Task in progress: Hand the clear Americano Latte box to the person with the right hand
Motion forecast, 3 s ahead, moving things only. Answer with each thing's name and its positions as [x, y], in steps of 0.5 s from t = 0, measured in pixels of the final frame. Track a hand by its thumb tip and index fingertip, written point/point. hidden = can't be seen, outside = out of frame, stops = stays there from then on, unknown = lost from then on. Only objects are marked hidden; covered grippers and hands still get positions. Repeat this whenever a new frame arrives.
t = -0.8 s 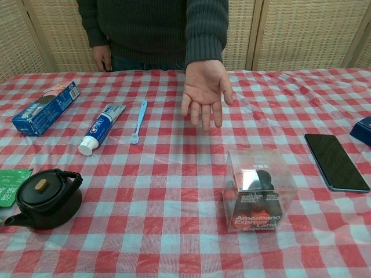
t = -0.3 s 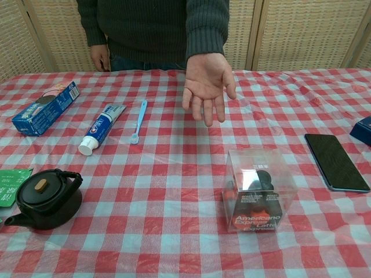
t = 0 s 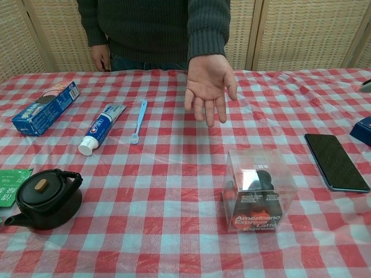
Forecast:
clear Americano Latte box: [258, 191] [258, 191] [250, 180] [226, 112] [207, 69] [199, 65] [209, 58]
robot hand: [370, 142]/[359, 89] [304, 196]/[258, 133] [251, 197]/[216, 150] [213, 118]/[199, 84] [194, 76]/[180, 28] [200, 69]/[184, 8] [257, 32]/[246, 0]
human hand on the right: [235, 100]/[223, 122] [231, 102]/[220, 124] [228, 104]/[218, 126] [227, 103]/[217, 125] [223, 99]/[215, 117] [218, 96]/[211, 108] [220, 100]/[207, 111]

